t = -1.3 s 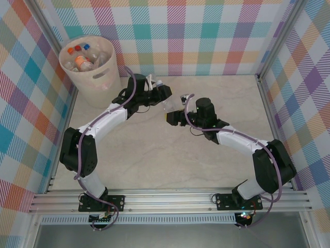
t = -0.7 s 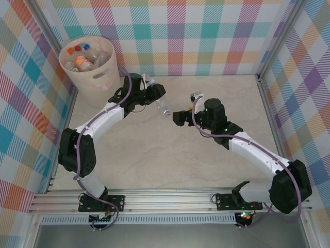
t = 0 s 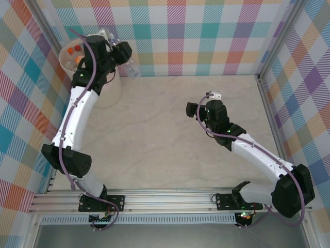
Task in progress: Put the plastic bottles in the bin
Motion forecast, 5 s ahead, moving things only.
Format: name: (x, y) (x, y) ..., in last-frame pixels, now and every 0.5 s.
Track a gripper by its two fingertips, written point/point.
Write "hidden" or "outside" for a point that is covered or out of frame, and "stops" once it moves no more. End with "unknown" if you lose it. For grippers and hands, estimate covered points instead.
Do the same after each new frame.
clear bottle with white cap: (124, 55) (100, 47) (90, 43) (96, 49) (96, 52) stops
robot's left gripper: (117, 51)/(126, 47) (87, 43)/(97, 38) (75, 39)/(85, 32) (84, 45)/(96, 35) (71, 46)/(83, 32) (95, 47)/(107, 35) (94, 48)/(106, 34) (91, 66)/(105, 54) (78, 113)/(93, 99) (79, 136)/(95, 125) (94, 129)/(110, 122)
robot's right gripper: (191, 104)/(209, 106) (191, 106)/(210, 108) (190, 105)/(209, 107) (189, 107)/(207, 108) (188, 108)/(206, 109) (188, 109)/(206, 111) (188, 110)/(206, 111) (195, 108)/(214, 110) (216, 107)/(236, 111) (227, 122)/(245, 126) (215, 122)/(232, 121)

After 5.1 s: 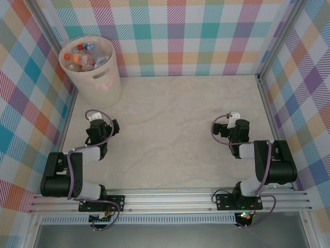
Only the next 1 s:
robot's left gripper: (95, 127)/(112, 122) (102, 125)/(120, 122) (99, 125)/(116, 121)

